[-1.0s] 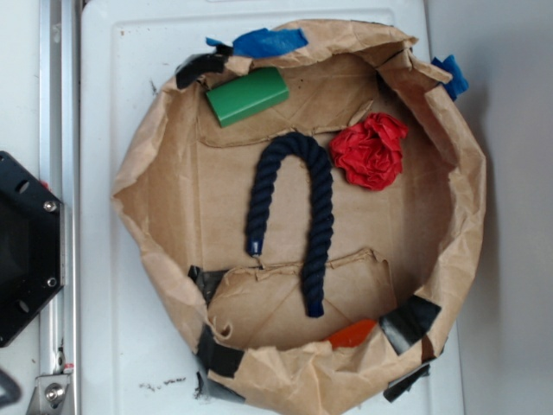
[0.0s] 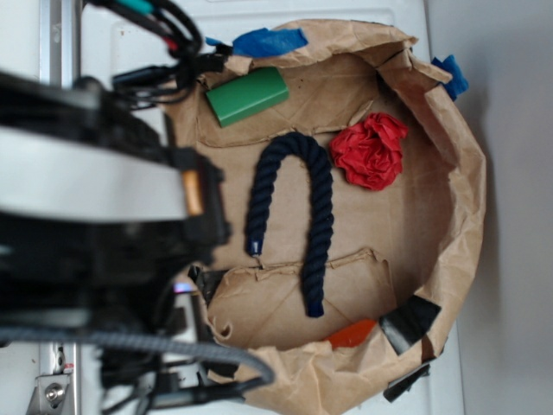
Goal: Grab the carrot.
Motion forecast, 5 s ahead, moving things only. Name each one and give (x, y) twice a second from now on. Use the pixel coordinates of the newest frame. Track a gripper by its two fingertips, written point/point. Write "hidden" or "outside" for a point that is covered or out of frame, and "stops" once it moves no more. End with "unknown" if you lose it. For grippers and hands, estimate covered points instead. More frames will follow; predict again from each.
orange toy carrot: (353, 341) (353, 341) (353, 341) (353, 341) (353, 341) (353, 341) (353, 343) (353, 344) (353, 345) (350, 349) (344, 354)
dark blue rope: (292, 216) (292, 216) (292, 216) (292, 216) (292, 216) (292, 216) (292, 216) (292, 216) (292, 216) (285, 217) (278, 217)
robot's right gripper: (172, 187)/(185, 317) (241, 196)/(260, 315) (243, 197)/(262, 316) (278, 187)/(298, 291) (278, 173)/(302, 263) (293, 189)/(318, 268) (308, 234)/(331, 313) (334, 273)/(356, 355) (359, 264)/(378, 341) (337, 292)/(351, 370) (322, 309)/(334, 391)

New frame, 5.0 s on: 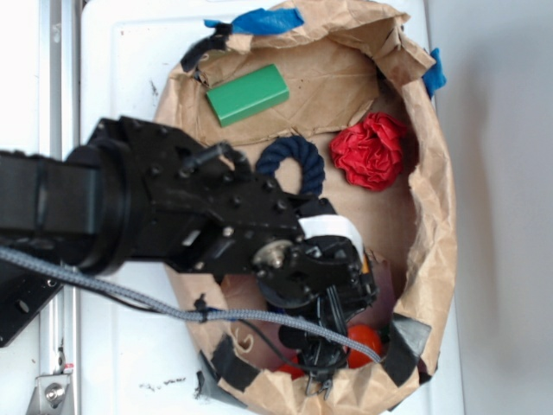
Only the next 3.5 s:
orange toy carrot: (344, 354) (342, 354) (341, 350) (340, 346) (332, 328) (309, 278) (305, 244) (306, 223)
dark blue rope: (278, 217) (277, 217) (278, 220) (278, 222) (278, 221) (274, 209) (267, 202) (262, 199)
robot's right gripper: (322, 309)/(334, 391) (322, 332)/outside (331, 349)/outside (330, 342)/(337, 399) (329, 321)/(335, 369) (304, 260)/(314, 307) (305, 218)/(319, 268) (322, 206)/(336, 260)

